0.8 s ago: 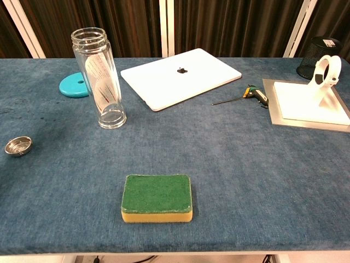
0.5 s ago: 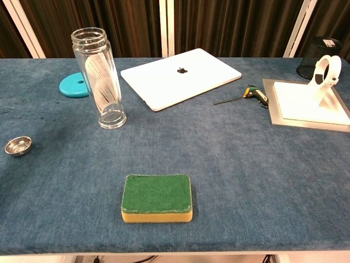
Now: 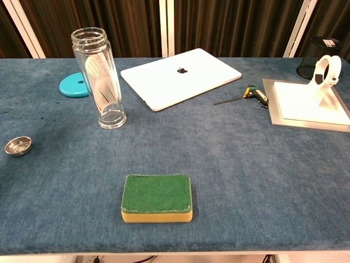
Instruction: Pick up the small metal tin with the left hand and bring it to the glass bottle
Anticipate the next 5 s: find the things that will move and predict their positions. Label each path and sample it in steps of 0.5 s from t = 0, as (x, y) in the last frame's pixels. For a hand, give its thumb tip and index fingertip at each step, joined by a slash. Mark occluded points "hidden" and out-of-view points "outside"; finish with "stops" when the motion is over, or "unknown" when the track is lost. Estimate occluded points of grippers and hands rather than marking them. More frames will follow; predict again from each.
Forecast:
small round metal tin: (19, 146) (19, 146) (19, 146) (19, 146) (19, 146) (19, 144) (4, 97) (23, 29) (59, 15) (83, 28) (88, 34)
black five-fingered robot hand: outside (7, 148)/(20, 132) (11, 144)/(20, 134) (13, 143)/(18, 137) (14, 142)/(17, 139) (15, 139)/(16, 137) outside outside (72, 14)/(74, 9) (79, 17)/(80, 12) (84, 22)/(86, 18)

